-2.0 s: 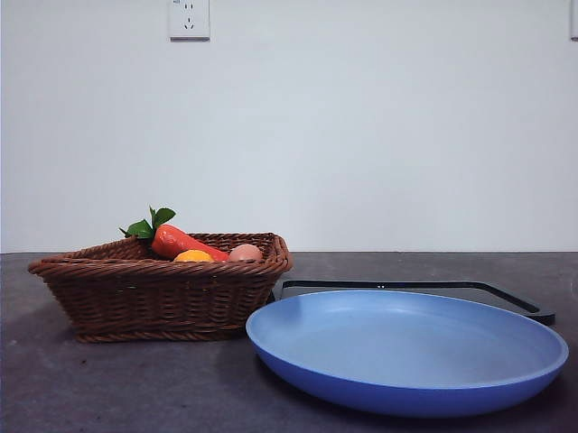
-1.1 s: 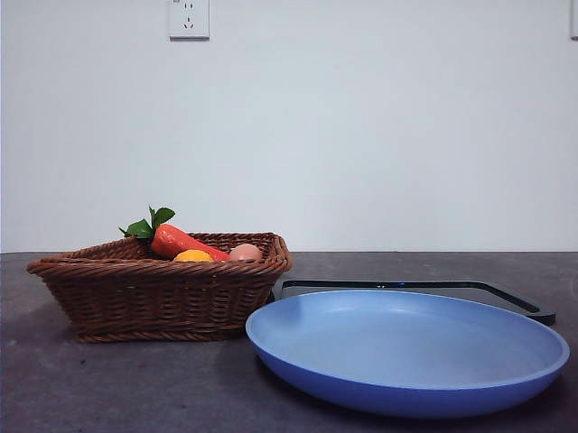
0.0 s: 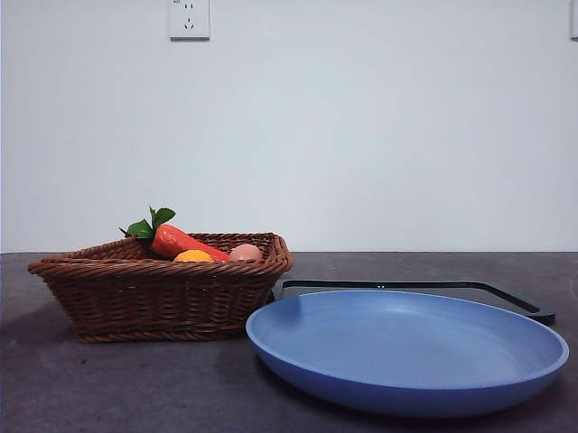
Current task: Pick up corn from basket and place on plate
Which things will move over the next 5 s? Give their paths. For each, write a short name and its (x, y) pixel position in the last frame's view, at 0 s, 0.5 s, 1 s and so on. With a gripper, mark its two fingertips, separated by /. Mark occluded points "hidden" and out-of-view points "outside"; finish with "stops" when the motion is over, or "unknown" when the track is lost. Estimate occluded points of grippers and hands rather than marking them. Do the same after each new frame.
blue plate: (406, 350) (406, 350) (406, 350) (406, 350) (404, 354) (470, 269) (501, 176) (501, 176) (501, 176) (501, 176) (480, 187)
orange-yellow corn cob: (194, 272) (194, 272) (194, 272) (194, 272) (194, 272) (194, 272) (194, 272) (193, 271) (190, 271) (190, 256) (244, 199)
left gripper: outside outside outside outside outside (47, 138)/(106, 87) (150, 217)/(213, 202) (168, 274)/(227, 267) (174, 273)/(224, 268) (170, 254)/(215, 251) (218, 191)/(271, 187)
right gripper: outside outside (521, 207)/(568, 234) (490, 316)/(530, 330) (498, 335)/(508, 341) (564, 262)/(574, 269) outside outside outside outside outside

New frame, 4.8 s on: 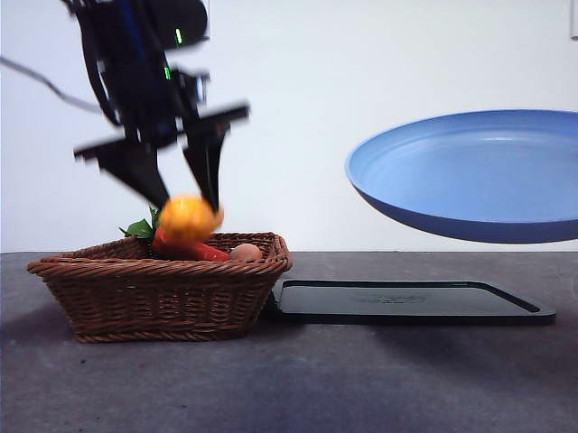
blue plate: (499, 176) (448, 207) (437, 220) (431, 231) (412, 261) (400, 282) stops
orange-yellow corn cob: (190, 219) (338, 166) (388, 189) (444, 223) (433, 255) (416, 274) stops
left gripper: (167, 208)/(216, 210) (306, 162)/(366, 148) (348, 197)/(414, 183) (372, 152)/(429, 122) (376, 126)/(430, 90) (375, 116)/(429, 79) (360, 122)/(413, 87) (336, 133)/(379, 106) (339, 131)/(356, 120) (356, 105)/(362, 100) outside
right gripper: outside (531, 219)/(540, 226) (532, 221)/(541, 229) (525, 226)/(533, 234) (496, 254)/(505, 261) (474, 273)/(490, 287) (484, 199)/(512, 220) (516, 85)/(541, 106) (538, 117)/(553, 129) (544, 143)/(555, 150) (544, 143)/(555, 150)

